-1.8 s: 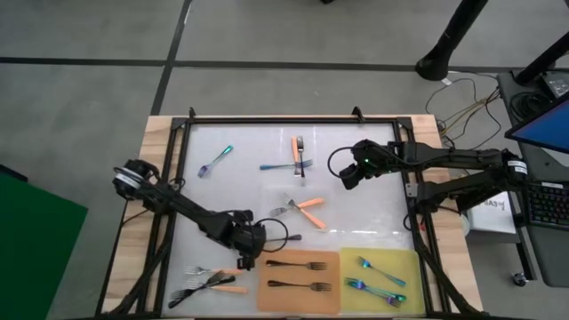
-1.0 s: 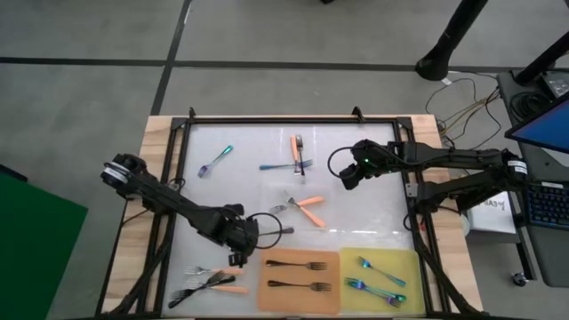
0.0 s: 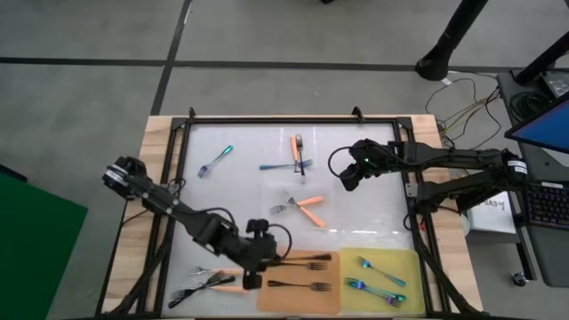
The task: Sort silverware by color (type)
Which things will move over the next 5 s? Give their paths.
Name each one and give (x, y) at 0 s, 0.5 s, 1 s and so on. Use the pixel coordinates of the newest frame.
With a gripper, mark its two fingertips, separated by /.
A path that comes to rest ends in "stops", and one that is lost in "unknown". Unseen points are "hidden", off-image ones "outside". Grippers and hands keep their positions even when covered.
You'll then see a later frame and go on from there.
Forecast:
black metal fork: (299, 259) (299, 284) stops
robot's left gripper: (276, 258)/(276, 265) (282, 276)/(281, 284) (278, 276)/(278, 283) (257, 261)/(257, 268) (229, 242)/(229, 248) (223, 235)/(222, 241) (226, 225)/(226, 231) (227, 226)/(227, 231) (229, 224)/(230, 229) (229, 221)/(230, 226) (228, 224)/(228, 225)

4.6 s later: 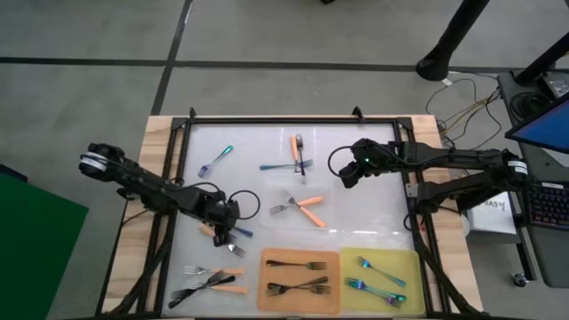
iridescent fork: (228, 225) (233, 220) (238, 216) (247, 204) (259, 184) (267, 184) (272, 188) (272, 188) (272, 188) (274, 188) (290, 190)
iridescent fork: (212, 228) (210, 233) (208, 239) stops
robot's left gripper: (229, 221)/(229, 226) (228, 224)/(228, 225) (233, 221)/(233, 222) (252, 203)/(252, 203) (262, 183)/(262, 183) (271, 185)/(271, 185) (274, 188)/(274, 188) (274, 188)/(274, 188) (275, 187)/(275, 187) (275, 187)/(276, 188) (274, 188)/(279, 193)
robot's right gripper: (344, 168)/(347, 166) (344, 168)/(347, 166) (344, 168)/(347, 166) (332, 166)/(335, 164) (301, 173)/(302, 171) (287, 171)/(290, 170) (280, 164)/(284, 163) (279, 164)/(283, 162) (278, 168)/(281, 166) (280, 167)/(280, 167) (287, 168)/(287, 168)

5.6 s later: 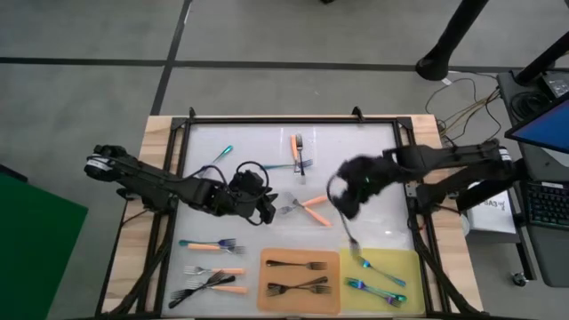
iridescent fork: (345, 228) (369, 248) (387, 264) (382, 264) (380, 268) (377, 273) stops
robot's left gripper: (272, 189)/(277, 193) (272, 188)/(277, 193) (272, 190)/(277, 194) (272, 191)/(277, 195) (263, 202)/(268, 206) (250, 218)/(253, 223) (207, 242)/(208, 250) (214, 246)/(215, 252) (211, 245)/(212, 250) (211, 246)/(212, 251) (212, 255)/(212, 256)
robot's right gripper: (336, 206)/(336, 206) (369, 248)/(369, 248) (369, 260)/(369, 260) (366, 263)/(366, 262) (369, 267)/(369, 266) (363, 267)/(363, 266) (355, 254)/(356, 253) (347, 255)/(347, 254) stops

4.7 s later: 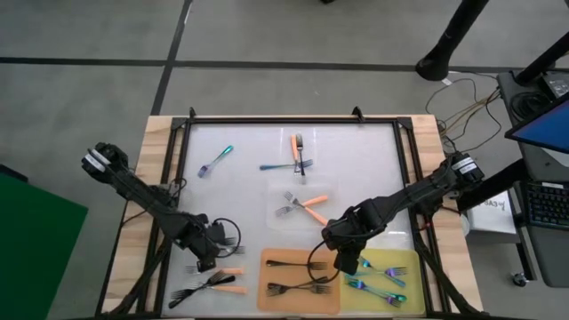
orange-handled fork: (216, 249) (229, 248) (244, 244) (254, 226) (259, 217) (263, 195) (266, 180) (266, 178) (267, 178) (270, 179) (272, 180)
robot's left gripper: (211, 247)/(212, 252) (216, 258)/(216, 260) (241, 244)/(241, 245) (255, 226)/(256, 227) (258, 219)/(259, 220) (262, 196)/(263, 197) (266, 186)/(267, 186) (267, 185)/(268, 185) (267, 181)/(268, 182) (270, 186)/(272, 186) (273, 185)/(275, 186)
robot's right gripper: (347, 255)/(347, 254) (348, 257)/(349, 255) (344, 247)/(344, 246) (318, 204)/(318, 203) (301, 195)/(303, 192) (282, 177)/(286, 173) (272, 176)/(275, 173) (270, 165)/(274, 162) (269, 170)/(273, 167) (268, 164)/(271, 161) (270, 161)/(270, 161)

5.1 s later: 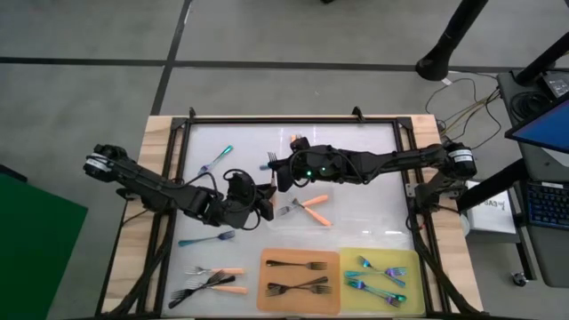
iridescent fork: (206, 239) (206, 239) (206, 239) (206, 239) (206, 239) (206, 239) (206, 239) (215, 233) (229, 224) (248, 207) (256, 200)
orange-handled fork: (273, 180) (292, 189) (310, 198) (309, 203) stops
robot's left gripper: (272, 185)/(276, 187) (270, 189)/(276, 194) (259, 185)/(265, 191) (242, 222)/(246, 229) (217, 237)/(221, 245) (208, 235)/(213, 242) (208, 234)/(213, 240) (212, 239)/(213, 239) (227, 226)/(227, 226) (253, 205)/(253, 205) (258, 195)/(258, 195)
robot's right gripper: (270, 161)/(270, 161) (289, 171)/(289, 171) (300, 190)/(300, 190) (297, 196)/(297, 196) (296, 207)/(298, 202) (293, 209)/(294, 205) (290, 207)/(291, 204) (291, 206)/(292, 203) (293, 193)/(294, 190) (285, 191)/(288, 185) (273, 177)/(277, 172)

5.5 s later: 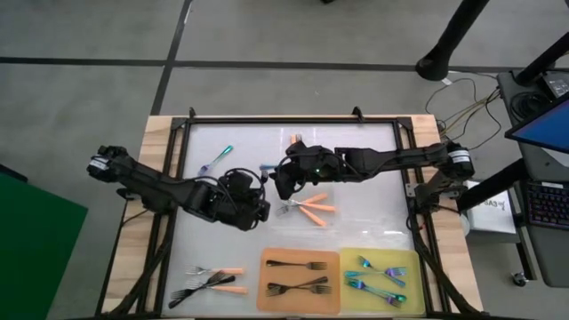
iridescent fork: (260, 195) (264, 192) (275, 195) (299, 207) (323, 219) (353, 241) (386, 265) (391, 280) (389, 286) (387, 287) (383, 286)
robot's left gripper: (262, 190)/(262, 190) (268, 187)/(268, 187) (270, 187)/(270, 187) (267, 184)/(269, 186) (257, 179)/(260, 182) (249, 168)/(252, 170) (247, 166)/(251, 168) (248, 169)/(252, 171) (249, 174)/(252, 177) (249, 190)/(252, 193) (217, 240)/(219, 243)
robot's right gripper: (271, 173)/(275, 169) (267, 175)/(271, 171) (269, 170)/(269, 170) (278, 167)/(278, 167) (313, 190)/(313, 190) (338, 224)/(338, 224) (372, 247)/(372, 247) (373, 271)/(373, 271) (369, 274)/(369, 274) (373, 274)/(373, 273) (375, 272)/(376, 266)

